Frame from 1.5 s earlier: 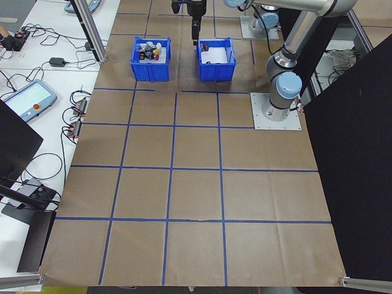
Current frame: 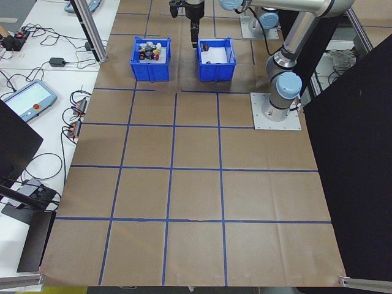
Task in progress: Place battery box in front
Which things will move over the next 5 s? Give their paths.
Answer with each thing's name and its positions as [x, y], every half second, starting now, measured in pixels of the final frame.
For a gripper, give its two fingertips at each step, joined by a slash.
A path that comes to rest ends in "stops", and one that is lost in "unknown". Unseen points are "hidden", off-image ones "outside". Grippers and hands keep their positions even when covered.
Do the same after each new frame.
blue bin with colorful buttons: [151, 59] [151, 59] [151, 59] [151, 59] [151, 59] [151, 59] [151, 59] [151, 59] [151, 59] [148, 50] [144, 41]
robot's left gripper: [196, 47]/[196, 35] [212, 52]/[204, 40] [228, 55]/[215, 47] [235, 48]/[220, 44] [236, 49]/[221, 48] [239, 50]/[225, 52] [240, 53]/[227, 55] [240, 55]/[229, 57] [234, 57]/[233, 57] [232, 53]/[232, 53] [232, 50]/[232, 50]
robot's right gripper: outside outside [178, 1]/outside [168, 16]/[158, 9] [172, 35]/[158, 31] [179, 44]/[163, 43] [178, 55]/[163, 54] [177, 59]/[163, 58] [170, 59]/[169, 59] [167, 55]/[167, 55] [161, 38]/[161, 38]

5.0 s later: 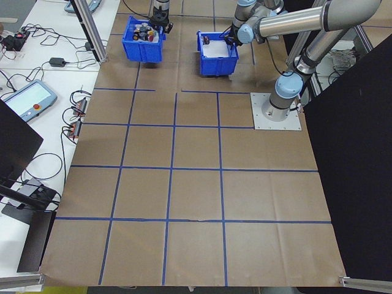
blue bin with colorful buttons: [144, 40] [149, 26] [154, 11] [163, 0] [181, 0] [183, 0] [183, 0] [190, 5] [194, 10] [198, 15] [203, 19]
blue bin with dark batteries: [217, 53] [201, 58] [185, 64] [168, 66] [149, 60] [148, 57] [149, 53] [152, 53] stops
robot's left gripper: [232, 50]/[232, 50] [228, 54]/[228, 54] [213, 66]/[213, 66] [186, 68]/[186, 68] [168, 62]/[168, 62] [166, 55]/[166, 55] [166, 52]/[166, 52] [169, 51]/[168, 51] [177, 49]/[164, 48] [178, 51]/[163, 51] [177, 47]/[161, 45]
robot's right gripper: [160, 37]/[160, 37] [154, 12]/[154, 12] outside outside outside outside outside outside [210, 2]/[210, 2] [213, 6]/[213, 6] [215, 12]/[215, 12]

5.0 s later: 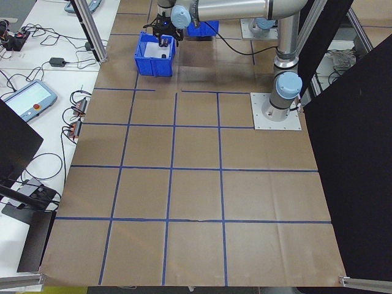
blue bin with colorful buttons: [203, 20] [203, 28] [204, 36] [205, 44] [205, 45] stops
robot's left gripper: [177, 47]/[161, 44] [183, 44]/[171, 37] [183, 38]/[181, 27] [181, 36]/[180, 25] [170, 34]/[172, 23] [169, 34]/[171, 23] [168, 36]/[171, 25] [168, 36]/[171, 26] [169, 36]/[172, 26] [169, 37]/[172, 26] [170, 39]/[173, 28]
robot's right gripper: [215, 12]/[215, 12] [218, 18]/[218, 18] [219, 29]/[219, 29] [219, 40]/[219, 40] [219, 44]/[219, 44] [227, 45]/[214, 42] [225, 42]/[212, 39] [214, 27]/[200, 22] [204, 8]/[191, 1] outside outside

